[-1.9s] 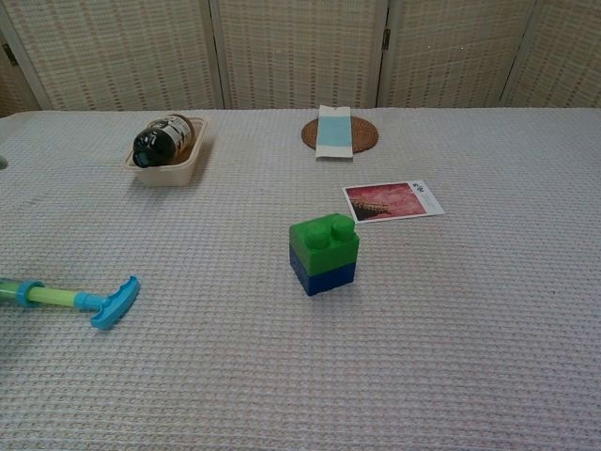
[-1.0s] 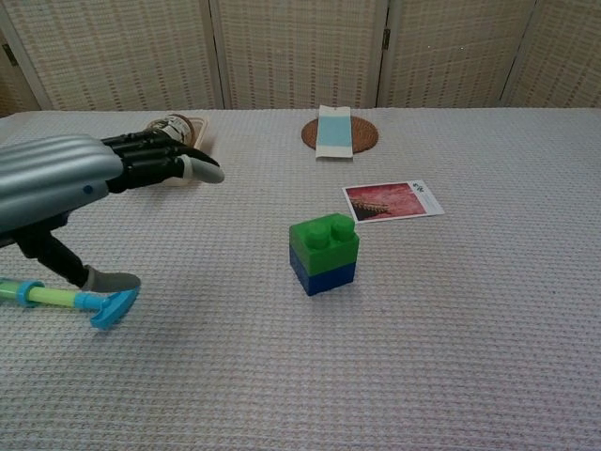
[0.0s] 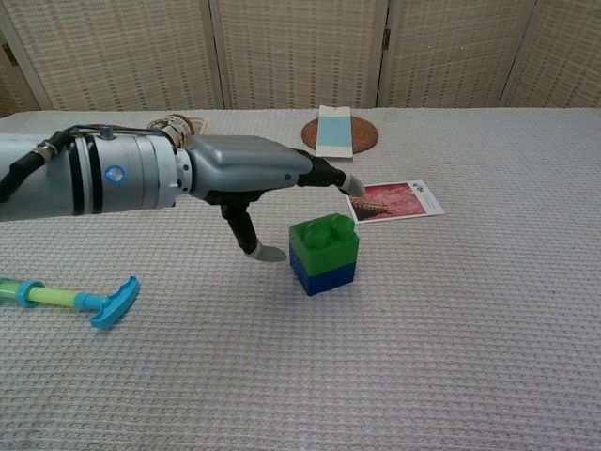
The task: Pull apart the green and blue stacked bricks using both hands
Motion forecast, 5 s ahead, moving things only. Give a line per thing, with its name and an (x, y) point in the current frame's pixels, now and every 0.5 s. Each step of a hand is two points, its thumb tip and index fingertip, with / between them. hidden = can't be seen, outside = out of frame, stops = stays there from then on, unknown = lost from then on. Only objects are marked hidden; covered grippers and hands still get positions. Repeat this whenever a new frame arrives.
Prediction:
green toy brick: (324, 243) (324, 243) (324, 243) (315, 247) (322, 234) (312, 216) (308, 193) (308, 189) (310, 198) (317, 199) (324, 195)
blue toy brick: (322, 265) (322, 265) (322, 265) (316, 268) (328, 256) (321, 239) (320, 217) (321, 214) (324, 224) (332, 225) (339, 221)
left robot hand: (286, 256)/(363, 194) (295, 264)/(367, 209) (298, 270)/(364, 225) (300, 268)/(351, 236) (307, 256)/(358, 221) (298, 241)/(348, 200) (293, 218)/(346, 173) (290, 217)/(347, 168) (291, 227)/(351, 179) (299, 228)/(359, 180) (305, 224)/(364, 175)
right robot hand: outside outside outside outside outside outside (519, 228)/(464, 174) (469, 222)/(413, 173) (413, 223)/(359, 178) (381, 224)/(335, 179) (361, 227)/(324, 182)

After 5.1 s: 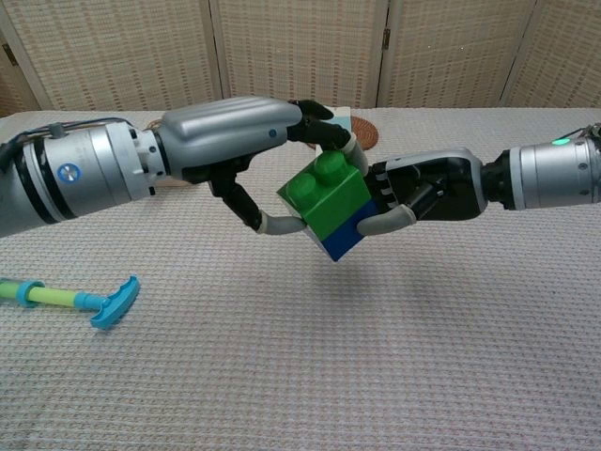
green toy brick: (325, 195) (325, 195) (321, 187) (317, 173) (303, 166) (259, 212) (212, 229) (186, 232) (187, 237) (190, 241) (190, 241)
blue toy brick: (340, 220) (337, 218) (334, 210) (331, 211) (350, 209) (424, 212) (495, 233) (522, 243) (496, 246) (484, 250) (486, 252)
left robot hand: (306, 224)/(365, 174) (308, 226)/(369, 177) (305, 218)/(366, 169) (303, 207)/(363, 156) (293, 198)/(347, 146) (252, 242)/(296, 194) (208, 256)/(243, 211) (184, 258)/(215, 213) (173, 254)/(210, 194) (161, 245)/(203, 172) (115, 240)/(158, 154)
right robot hand: (357, 228)/(322, 183) (349, 229)/(318, 188) (344, 222)/(321, 182) (343, 225)/(324, 182) (365, 224)/(342, 182) (441, 231)/(408, 183) (514, 251)/(474, 203) (543, 260)/(499, 212) (552, 255)/(494, 203) (570, 236)/(501, 178) outside

